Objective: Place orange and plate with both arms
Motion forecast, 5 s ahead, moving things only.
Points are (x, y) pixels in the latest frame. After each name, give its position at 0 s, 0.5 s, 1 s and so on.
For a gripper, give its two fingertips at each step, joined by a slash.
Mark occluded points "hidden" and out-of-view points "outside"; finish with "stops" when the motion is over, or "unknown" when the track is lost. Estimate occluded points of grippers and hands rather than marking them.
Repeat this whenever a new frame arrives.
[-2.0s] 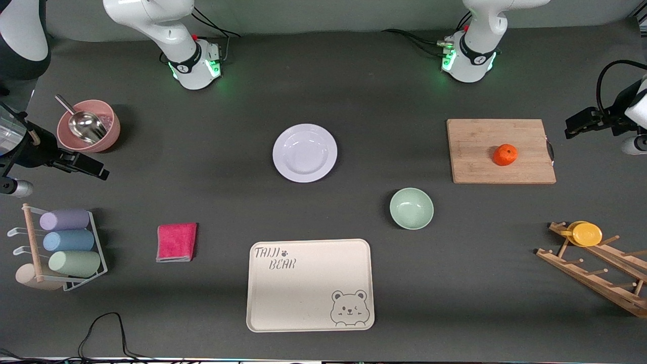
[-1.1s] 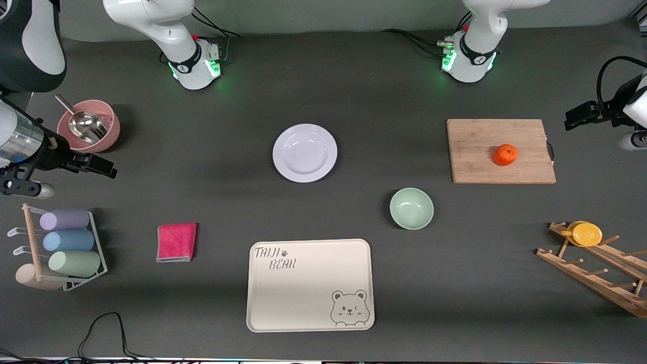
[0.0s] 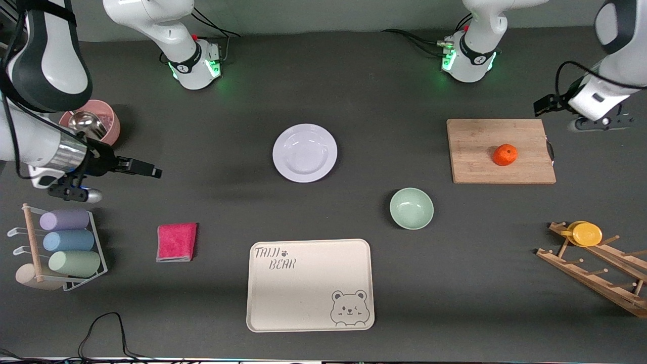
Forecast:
orange: (505, 155) (505, 155) (505, 155) (505, 155) (505, 155) (506, 155) (520, 149) (548, 131) (494, 127) (385, 137) (335, 147)
robot's left gripper: (538, 113)/(573, 110) (510, 138)/(539, 137) (499, 153)/(526, 150) (497, 154)/(524, 151) (495, 154)/(521, 151) (498, 154)/(516, 152) (510, 149)/(530, 147) (539, 127)/(565, 125) (495, 126)/(521, 122) (370, 137)/(391, 129) (317, 146)/(335, 138)
robot's right gripper: (134, 171)/(159, 175) (183, 169)/(202, 166) (199, 159)/(212, 157) (207, 153)/(218, 149) (211, 153)/(221, 149) (214, 154)/(223, 149) (216, 153)/(225, 149) (218, 152)/(227, 148) (220, 152)/(228, 149) (227, 154)/(234, 150) (233, 153)/(240, 147)

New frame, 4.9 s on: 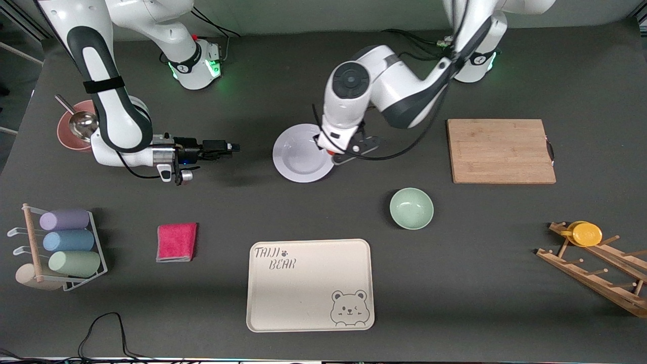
orange: (335, 147) hidden hidden hidden (307, 153) (307, 153) (308, 153) (309, 153) (311, 154) (315, 159) (321, 175)
pale lavender plate: (304, 153) (304, 153) (304, 153) (304, 153) (304, 153) (304, 153) (305, 153) (306, 153) (307, 153) (309, 157) (311, 171)
robot's left gripper: (325, 146)/(344, 138) (306, 150)/(322, 142) (299, 151)/(314, 143) (295, 160)/(318, 147) (343, 176)/(371, 163) (441, 179)/(477, 172) (536, 167)/(575, 165) (559, 152)/(601, 149) (553, 147)/(594, 144) stops
robot's right gripper: (232, 154)/(240, 148) (239, 150)/(247, 144) (243, 153)/(249, 146) (246, 152)/(252, 144) (250, 151)/(258, 144) (254, 154)/(260, 148) (270, 152)/(277, 145) (277, 151)/(283, 146) (282, 149)/(282, 149) (283, 151)/(283, 150) (284, 158)/(284, 158)

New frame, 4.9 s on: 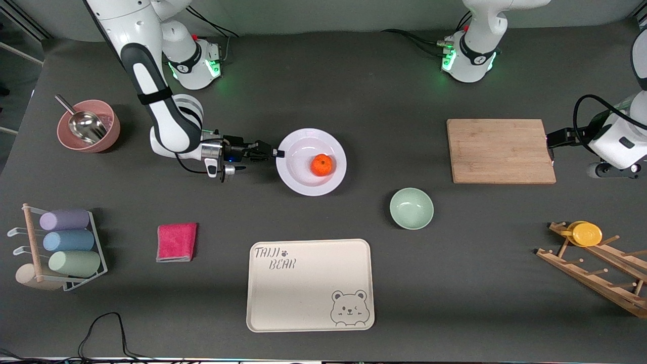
orange: (321, 165) (321, 209) (320, 253) (321, 286) (324, 291) (323, 290) stops
pale lavender plate: (311, 162) (310, 205) (309, 248) (311, 281) stops
robot's right gripper: (284, 155)/(285, 154) (281, 183)/(281, 183) (281, 236)/(281, 236) (281, 270)/(281, 270) (285, 275)/(286, 275) (286, 274)/(286, 274) (285, 273)/(287, 273) (276, 271)/(285, 269) (263, 274)/(278, 269) (206, 270)/(231, 260) (124, 216)/(159, 207)

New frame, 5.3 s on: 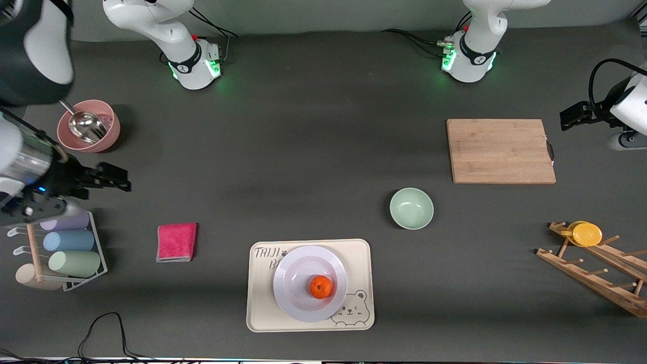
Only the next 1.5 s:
robot's right gripper: (90, 195)/(129, 188) (63, 171)/(99, 167) (84, 164)/(120, 159) (77, 163)/(114, 159)

